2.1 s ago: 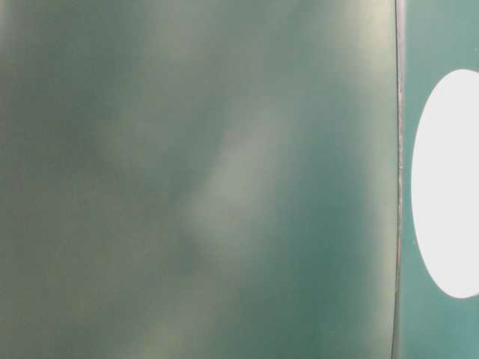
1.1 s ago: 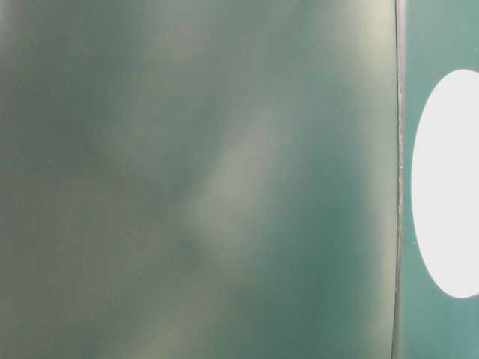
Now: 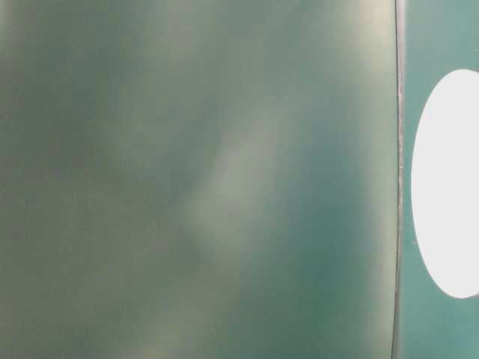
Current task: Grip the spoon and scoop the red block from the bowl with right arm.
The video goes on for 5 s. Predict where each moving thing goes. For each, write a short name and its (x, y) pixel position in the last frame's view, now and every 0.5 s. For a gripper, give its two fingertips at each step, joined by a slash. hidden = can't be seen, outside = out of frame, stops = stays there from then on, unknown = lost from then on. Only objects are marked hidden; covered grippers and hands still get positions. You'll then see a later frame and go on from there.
red spoon: hidden hidden hidden hidden hidden hidden (457, 29) (369, 51) (359, 103) (413, 130) (429, 114)
black robot gripper: outside outside outside outside outside outside outside outside (328, 60)/(324, 69) (373, 98)/(370, 107) (393, 89)/(389, 95)

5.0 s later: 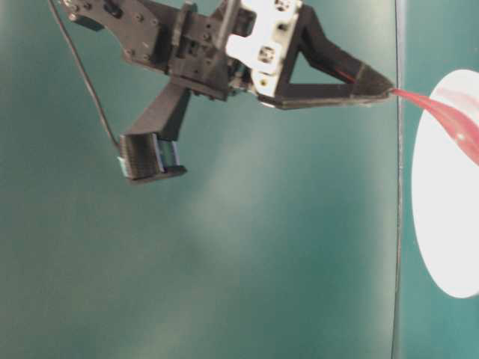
red spoon: (430, 113) (447, 124) (456, 140) (449, 160) (442, 177) (429, 198) (421, 208) (380, 213) (314, 204) (239, 172) (190, 149)
red block: hidden hidden hidden hidden hidden (465, 266) (462, 267) (407, 277) (331, 269) (252, 234) (202, 210)
black robot gripper: (394, 88)/(390, 94) (415, 102)/(412, 106) (426, 122)/(424, 125) (418, 141)/(416, 142) (412, 158)/(411, 157) (401, 177)/(401, 176) (394, 186)/(395, 185) (354, 189)/(357, 186) (291, 175)/(297, 172) (218, 141)/(227, 138) (171, 117)/(182, 114)

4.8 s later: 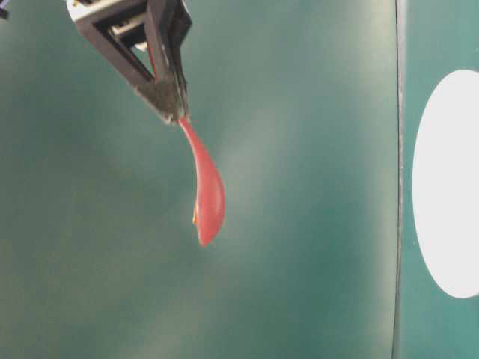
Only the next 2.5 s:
red spoon: (194, 153) (185, 143) (181, 136) (207, 139) (231, 147) (234, 151)
red block: (205, 214) (198, 204) (196, 197) (224, 198) (250, 204) (254, 209)
black robot gripper: (174, 120)/(186, 117) (165, 111)/(176, 108) (161, 104)/(172, 101) (185, 109)/(194, 105) (207, 117)/(216, 113) (211, 121)/(219, 117)

